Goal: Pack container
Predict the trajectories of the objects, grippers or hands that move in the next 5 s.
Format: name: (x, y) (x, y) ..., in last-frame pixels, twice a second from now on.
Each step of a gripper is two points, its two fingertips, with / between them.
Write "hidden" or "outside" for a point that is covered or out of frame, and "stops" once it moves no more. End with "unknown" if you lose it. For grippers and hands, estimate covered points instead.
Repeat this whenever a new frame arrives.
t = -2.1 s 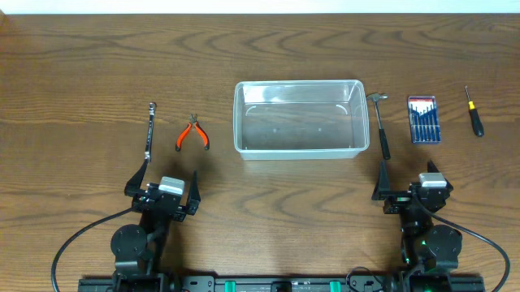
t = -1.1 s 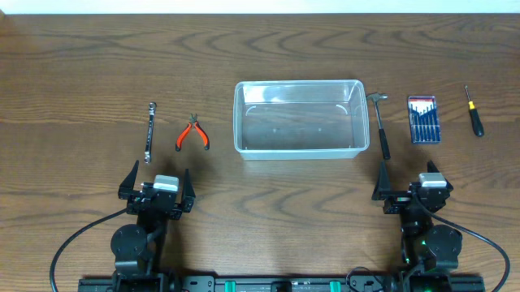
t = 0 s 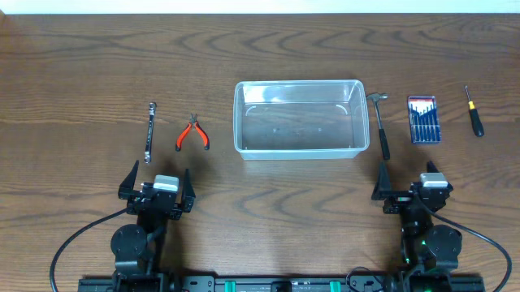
robot's left gripper: (145, 158)/(189, 168) (145, 158)/(189, 168) (145, 157)/(188, 161) (140, 170)/(183, 168) (147, 172)/(189, 170) stops
robot's right gripper: (382, 164)/(426, 162) (397, 149)/(443, 152) (408, 121)/(455, 126) (396, 111)/(439, 111) (372, 115)/(406, 105) (367, 113)/(400, 102) (365, 110)/(397, 100) (363, 115)/(393, 106) (369, 113)/(387, 108) (375, 111)/(381, 110) (378, 111)/(378, 110)

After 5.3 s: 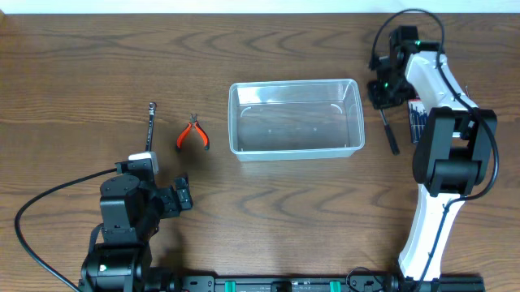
small hammer with black handle: (385, 122) (363, 104) (316, 117) (313, 134) (312, 141) stops
robot's right gripper: (379, 106)/(379, 106) (348, 49)/(348, 48) (293, 117)/(293, 116) (294, 136)/(294, 135) (293, 150)/(296, 126) (380, 40)/(425, 23) (431, 96)/(472, 95) (417, 118)/(452, 111) (409, 125)/(442, 118) stops

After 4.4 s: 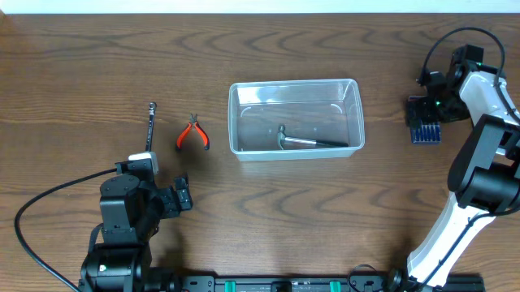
blue precision screwdriver set: (423, 119) (423, 119) (423, 119) (425, 119) (420, 93) (371, 100) (310, 116) (311, 119) (313, 121) stops
robot's right gripper: (408, 124)/(442, 118) (408, 122)/(442, 119) (407, 123)/(438, 121) (411, 122)/(434, 121) (408, 107)/(432, 105) (321, 86)/(333, 60) (309, 129)/(312, 106) (312, 138)/(315, 117) (312, 141)/(318, 111) (406, 41)/(451, 18) (488, 90)/outside

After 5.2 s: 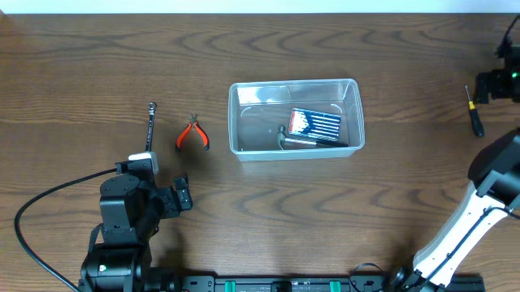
black and yellow screwdriver: (474, 112) (474, 112) (474, 112) (472, 112) (467, 111) (461, 103) (454, 92) (391, 98) (314, 109) (285, 121) (279, 121)
robot's right gripper: (476, 100)/(515, 100) (461, 110)/(496, 111) (456, 114)/(490, 114) (451, 118)/(481, 119) (459, 119)/(473, 119) (464, 118)/(468, 118) (454, 110)/(458, 110) (354, 33)/(357, 27) (294, 110)/(294, 106) (295, 131)/(295, 127) (294, 140)/(297, 109)

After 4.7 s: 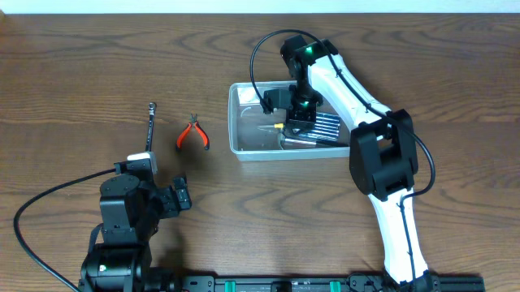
black and yellow screwdriver: (285, 126) (275, 118) stops
red-handled pliers: (193, 133) (193, 133) (193, 133) (193, 133) (193, 133) (193, 133) (189, 131) (185, 124) (222, 98) (255, 103) (262, 123)
robot's left gripper: (146, 174)/(188, 171) (135, 170)/(180, 164) (142, 127)/(184, 122) (158, 130)/(195, 132) (164, 128)/(198, 134) (168, 128)/(195, 133) (178, 130)/(185, 132) (181, 131)/(181, 131) (209, 58)/(209, 58) (261, 101)/(261, 101) (260, 115)/(261, 117)
robot's right gripper: (294, 136)/(294, 121) (299, 103)/(309, 66) (424, 42)/(470, 31) (424, 47)/(468, 40) (426, 48)/(471, 41) (430, 49)/(477, 42) stops

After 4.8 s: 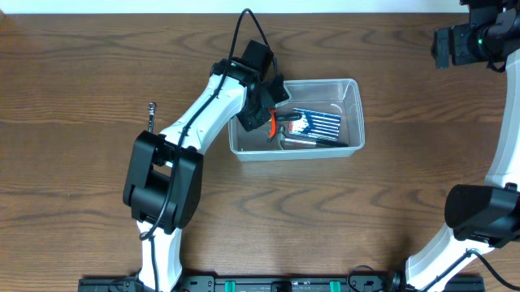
robot's left gripper: (261, 113)/(261, 114) (256, 107)/(266, 126) (213, 59)/(241, 93) (91, 90)/(135, 98) (128, 126)/(164, 133) (136, 130)/(170, 136) (140, 135)/(168, 140) (148, 137)/(160, 139) (153, 138)/(155, 138) (154, 126)/(154, 126) (243, 74)/(243, 75)
robot's right gripper: (433, 50)/(480, 43) (433, 50)/(481, 43) (433, 50)/(481, 43) (433, 50)/(481, 43) (433, 50)/(481, 42) (434, 50)/(481, 43) (435, 52)/(483, 44) (435, 52)/(483, 44) (435, 52)/(483, 44) (435, 53)/(483, 45) (453, 49)/(503, 46)

